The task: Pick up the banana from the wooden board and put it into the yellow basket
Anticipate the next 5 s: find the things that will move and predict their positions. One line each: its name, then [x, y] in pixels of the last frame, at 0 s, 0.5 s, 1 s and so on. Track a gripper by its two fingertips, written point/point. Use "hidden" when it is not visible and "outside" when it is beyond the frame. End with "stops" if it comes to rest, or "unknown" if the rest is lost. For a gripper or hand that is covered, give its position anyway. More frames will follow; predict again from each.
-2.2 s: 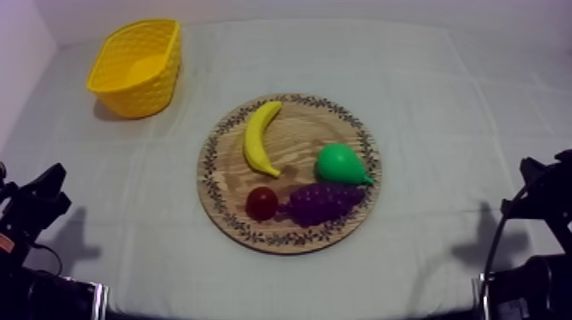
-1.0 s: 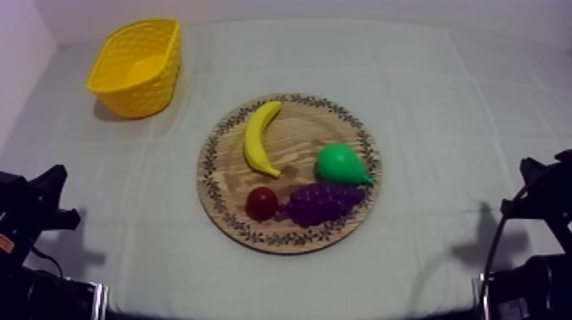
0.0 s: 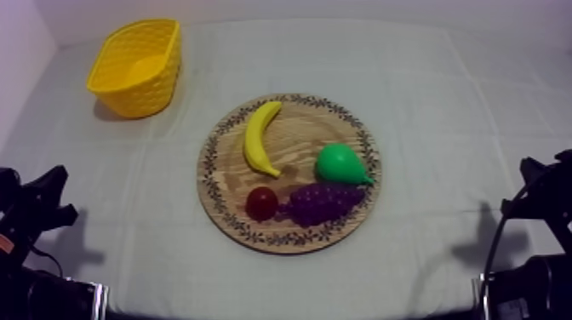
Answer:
robot's left gripper: [65, 171]/[65, 171] [63, 163]/[63, 163] [63, 107]/[63, 107] [134, 71]/[134, 70] [197, 114]/[197, 114] [201, 122]/[203, 122] [176, 127]/[219, 117] [189, 123]/[232, 116] [214, 123]/[251, 121] [232, 129]/[267, 131] [238, 140]/[265, 143]

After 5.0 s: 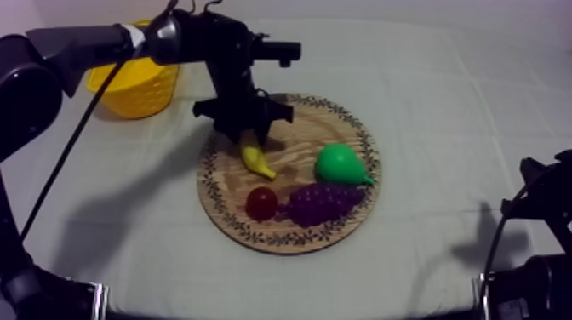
yellow banana: [254, 142] [263, 137] [203, 29] [164, 45] [126, 62] [127, 64] [130, 66] [135, 69] stops
robot's left gripper: [238, 140]/[265, 143] [253, 131]/[273, 136] [190, 31]/[211, 32] [120, 41]/[139, 38] [120, 62]/[138, 60] [117, 58]/[138, 56] [119, 56]/[120, 56] [83, 99]/[83, 99] [69, 160]/[69, 160] [64, 179]/[64, 179] [66, 170]/[66, 170]

